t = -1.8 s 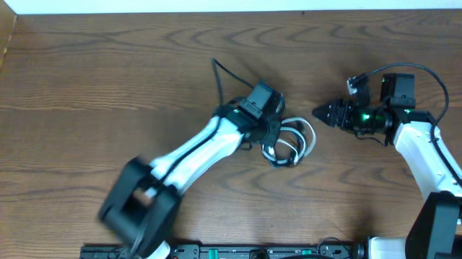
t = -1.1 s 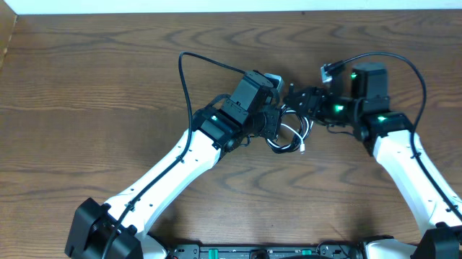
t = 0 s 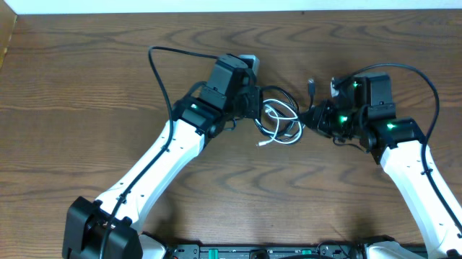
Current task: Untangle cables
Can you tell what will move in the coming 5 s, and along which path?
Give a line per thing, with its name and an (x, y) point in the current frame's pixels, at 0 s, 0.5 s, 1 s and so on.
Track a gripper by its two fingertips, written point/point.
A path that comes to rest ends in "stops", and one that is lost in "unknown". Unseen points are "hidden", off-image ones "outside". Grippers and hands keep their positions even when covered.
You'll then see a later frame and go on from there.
black cable: (283, 110) (285, 120) (286, 130) (288, 132) (289, 132) (289, 132) (290, 132) (290, 133) (280, 132) (272, 131) (266, 129)
white cable: (279, 122) (282, 126) (285, 131) (287, 132) (287, 132) (288, 132) (293, 132) (295, 133) (285, 135) (276, 136) (271, 136)
robot's left gripper: (259, 94)/(260, 94) (234, 82)/(235, 82) (257, 96)/(258, 96) (255, 118)/(262, 119) (261, 124)/(268, 124) (265, 126)/(273, 126) (265, 125)/(266, 125) (293, 114)/(294, 115) (290, 114)/(291, 115) (282, 121)/(283, 121) (281, 121)/(282, 122)
robot's right gripper: (302, 119)/(302, 119) (316, 136)/(316, 136) (290, 96)/(305, 99) (315, 105)/(331, 115) (318, 110)/(335, 120) (318, 112)/(336, 122) (317, 109)/(334, 118) (302, 103)/(316, 108) (301, 109)/(314, 114) (293, 106)/(304, 115) (279, 114)/(289, 125)

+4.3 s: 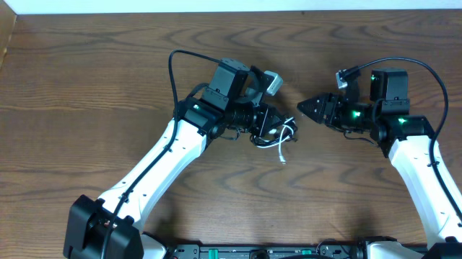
black cable: (274, 132) (269, 130) (263, 128) (265, 130) (279, 140) (282, 142) (281, 142) (282, 141) (286, 139) (290, 137) (292, 137)
white cable: (279, 137) (274, 136) (269, 135) (271, 135) (280, 139) (282, 140) (281, 140) (281, 139) (287, 137) (291, 135) (293, 133)
robot's left gripper: (283, 119)/(284, 119) (281, 121)/(282, 122) (278, 121)/(279, 121) (279, 122)/(280, 123) (275, 126)/(276, 127) (285, 134)/(288, 136) (271, 125)/(275, 126) (268, 126)/(272, 127) (287, 144)/(295, 147) (292, 147)/(300, 151) (295, 144)/(303, 148)
robot's right gripper: (299, 106)/(311, 112) (282, 112)/(292, 122) (276, 114)/(284, 122) (275, 120)/(276, 121) (281, 125)/(287, 129) (304, 132)/(318, 135) (298, 142)/(307, 141) (300, 142)/(303, 142) (307, 140)/(307, 140) stops

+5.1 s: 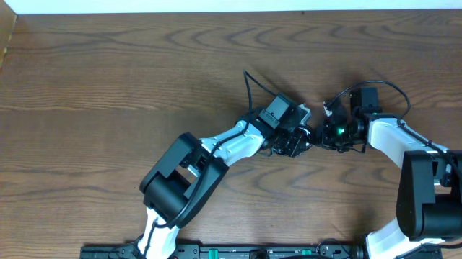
black cable: (292, 137) (296, 135) (298, 132) (298, 129) (295, 129) (295, 127) (294, 124) (289, 121) (281, 121) (277, 114) (276, 114)
white cable: (294, 133) (298, 131) (302, 129) (303, 127) (300, 127) (301, 127) (302, 127) (295, 125) (290, 117) (289, 105) (283, 103)
robot's left gripper: (297, 143)/(306, 148) (306, 147)/(307, 148) (300, 133)/(301, 134) (274, 115)/(275, 116) (276, 132)/(286, 136) (288, 136)/(300, 146) (297, 131)/(308, 143) (303, 136)/(304, 137) (294, 117)/(295, 118) (277, 100)/(278, 100) (279, 98)/(280, 97)
robot's right gripper: (307, 139)/(307, 139) (309, 139)/(309, 139) (318, 145)/(318, 145) (319, 146)/(319, 146) (308, 130)/(320, 137) (325, 120)/(341, 128) (330, 124)/(346, 133) (330, 125)/(347, 134) (324, 119)/(339, 126) (300, 101)/(309, 101) (276, 108)/(286, 107)

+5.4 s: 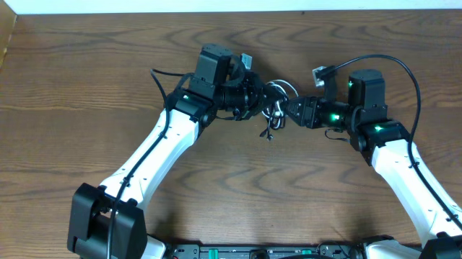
black cable: (275, 114) (276, 110) (278, 120) (282, 123) (286, 126) (288, 127) (289, 127) (288, 127) (287, 121) (288, 116) (300, 111)
white cable: (278, 101) (276, 101) (290, 109) (288, 113) (285, 117) (287, 122) (291, 128) (293, 128) (297, 122) (304, 115) (325, 106)
robot's left gripper: (280, 97)/(281, 96) (284, 101)/(285, 101) (288, 112)/(289, 112) (236, 110)/(237, 110) (236, 103)/(244, 102) (253, 98)/(265, 103) (259, 113)/(272, 119) (260, 115)/(274, 121) (253, 123)/(265, 126) (241, 131)/(243, 131) (228, 136)/(230, 136)
robot's right gripper: (281, 105)/(289, 105) (287, 98)/(296, 99) (303, 112)/(303, 112) (344, 121)/(344, 121) (312, 118)/(312, 118) (306, 120)/(306, 120) (306, 122)/(306, 122) (306, 122)/(306, 122) (306, 123)/(306, 123) (322, 100)/(322, 100) (350, 93)/(350, 93)

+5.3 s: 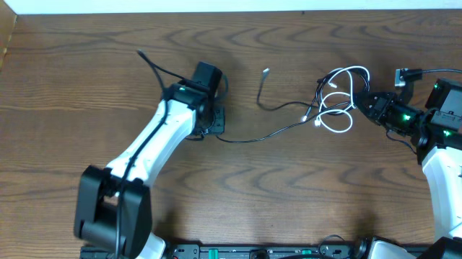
black cable: (307, 108) (306, 99) (307, 104) (296, 108) (280, 110) (266, 115) (263, 126) (259, 133) (255, 135) stops
white cable: (338, 100) (323, 101) (319, 106) (310, 111) (298, 105) (287, 106) (285, 120) (282, 128) (279, 132) stops
robot's left gripper: (205, 126)/(219, 127) (259, 104)/(273, 109) (285, 96)/(301, 100) (286, 97)/(300, 100) (271, 103)/(273, 103) (268, 102)/(269, 102) (271, 114)/(272, 114) (267, 122)/(268, 122) (263, 125)/(264, 125) stops
robot's right gripper: (352, 96)/(352, 96) (336, 98)/(336, 98) (332, 103)/(332, 103) (322, 106)/(322, 106) (348, 128)/(348, 128) (322, 107)/(338, 109) (306, 110)/(323, 113) (311, 106)/(329, 110) (298, 109)/(310, 107) (300, 119)/(301, 119) (315, 121)/(320, 122)

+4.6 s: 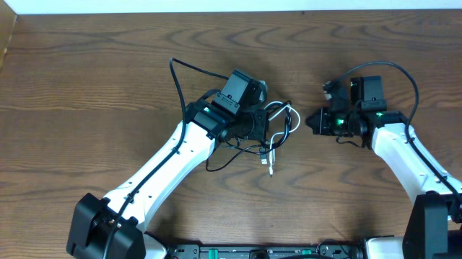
black cable: (256, 135) (255, 134) (251, 137) (248, 139) (246, 141) (249, 142) (237, 133) (223, 116) (215, 116) (228, 138) (234, 141)
white cable: (279, 132) (277, 130) (274, 130) (272, 129) (271, 130) (275, 133) (278, 124) (287, 117) (290, 117) (245, 126) (242, 129)
robot's left gripper: (264, 126)/(265, 126) (262, 125)/(263, 125) (261, 125)/(263, 125) (260, 125)/(262, 125) (257, 125)/(258, 125) (260, 131)/(261, 131) (242, 113)/(243, 113) (200, 96)/(201, 96) (195, 96)/(196, 96) (244, 102)/(245, 102) (258, 98)/(259, 99)
robot's right gripper: (309, 121)/(309, 121) (305, 119)/(313, 120) (285, 120)/(296, 116) (284, 118)/(297, 115) (283, 119)/(298, 115) (284, 113)/(299, 111) (328, 122)/(340, 124) (361, 134)/(372, 139) (364, 136)/(375, 142) (318, 95)/(332, 95) (278, 90)/(292, 92)

